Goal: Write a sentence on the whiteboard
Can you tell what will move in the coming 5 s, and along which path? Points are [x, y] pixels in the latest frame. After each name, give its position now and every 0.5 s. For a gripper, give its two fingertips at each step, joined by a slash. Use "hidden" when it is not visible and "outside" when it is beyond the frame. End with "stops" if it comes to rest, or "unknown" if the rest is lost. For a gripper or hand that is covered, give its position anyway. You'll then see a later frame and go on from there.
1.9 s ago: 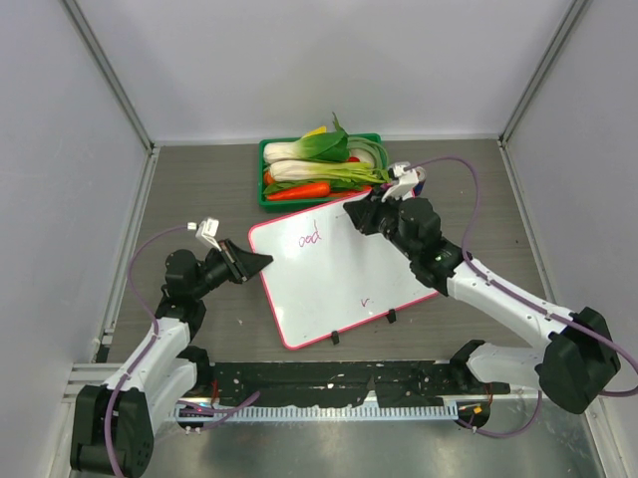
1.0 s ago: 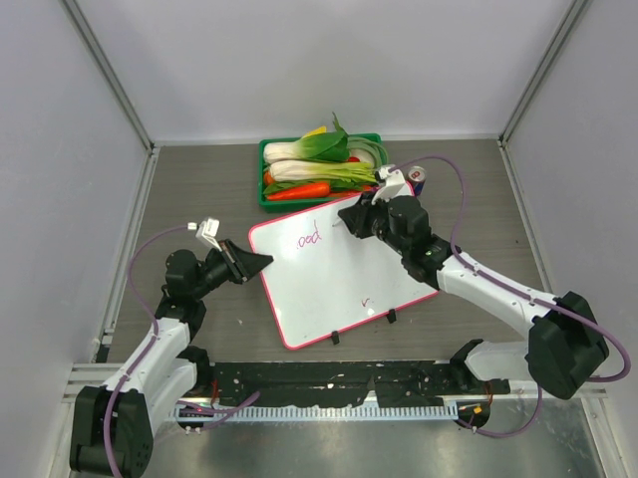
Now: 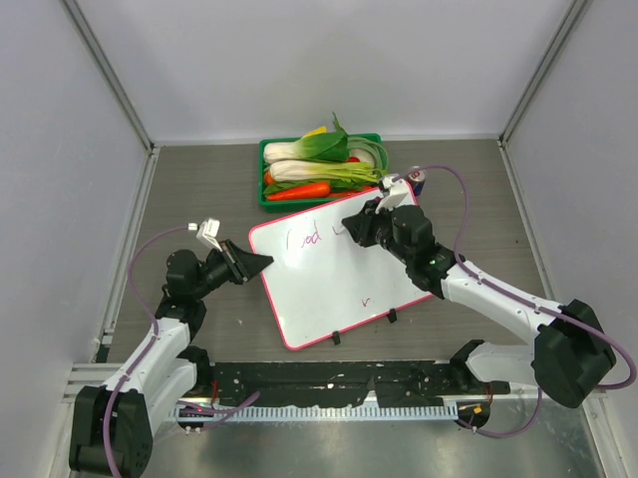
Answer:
magenta marker pen: [363, 216] [364, 210] [365, 204] [368, 205] [369, 211] [370, 212] [367, 203] [366, 203] [377, 196] stops
robot's right gripper: [345, 220]/[349, 220] [346, 211]/[350, 211] [348, 207]/[351, 206] [351, 209]/[354, 209] [352, 215]/[356, 215] [353, 215]/[357, 214] [349, 208]/[352, 208] [348, 207]/[352, 206] [361, 196]/[364, 195] [364, 201]/[367, 201] [357, 201]/[361, 201]

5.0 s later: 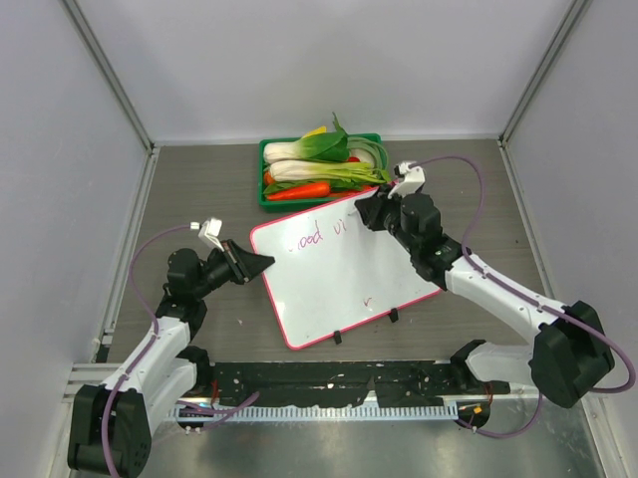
robot's right gripper: [358, 202]/[361, 202] [354, 198]/[357, 198] [354, 200]/[358, 200] [358, 213]/[361, 213] [357, 209]/[361, 209] [359, 206]/[363, 206] [361, 212]/[365, 212] [357, 216]/[360, 216] [363, 208]/[366, 207] stops

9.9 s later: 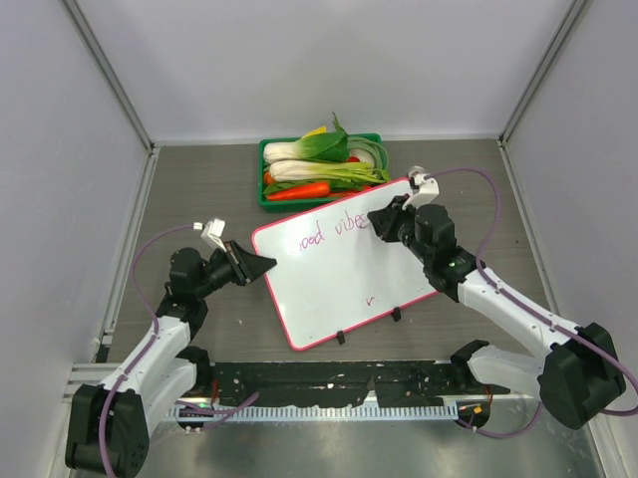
magenta marker pen: [389, 211] [398, 207] [406, 203] stops
robot's left gripper: [272, 261]/[274, 261] [270, 258]/[274, 258] [275, 254]/[276, 254] [274, 257]/[275, 257] [255, 257]/[269, 256] [251, 249]/[272, 246] [269, 243]/[277, 242] [270, 247]/[271, 247] [267, 251]/[269, 250] [267, 247]/[270, 247] [261, 250]/[268, 252]
robot's right gripper: [371, 214]/[374, 214] [382, 206]/[385, 206] [389, 204]/[393, 204] stops

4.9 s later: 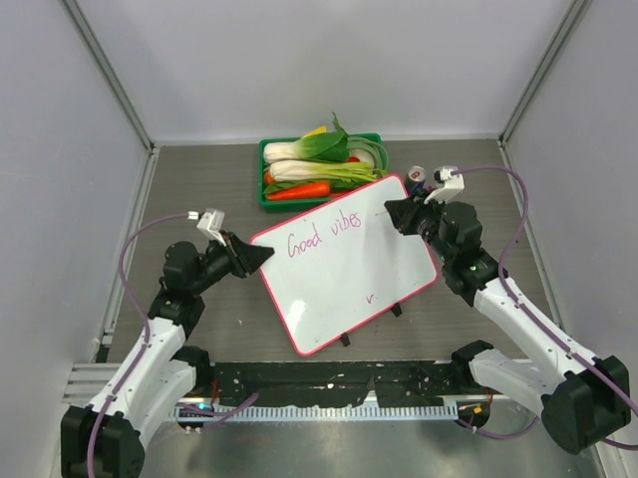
pink-framed whiteboard: [347, 262] [346, 263] [346, 265] [346, 265] [346, 265] [345, 266] [347, 271] [354, 279] [359, 285] stops
magenta marker pen: [406, 201] [406, 202] [409, 202] [413, 209] [414, 213] stops
robot's left gripper: [266, 248]/[270, 249] [232, 248]/[257, 251] [229, 192]/[258, 195] [289, 174]/[308, 180] [326, 224]/[337, 228] [327, 236]/[328, 236] [326, 238]/[326, 239] [344, 250]/[345, 250] [323, 221]/[339, 238] [264, 222]/[294, 231] [273, 263]/[292, 261]
robot's right gripper: [388, 203]/[392, 203] [388, 203]/[391, 203] [391, 202]/[395, 202] [396, 208]/[400, 208] [398, 213]/[401, 212] [397, 215]/[400, 215] stops

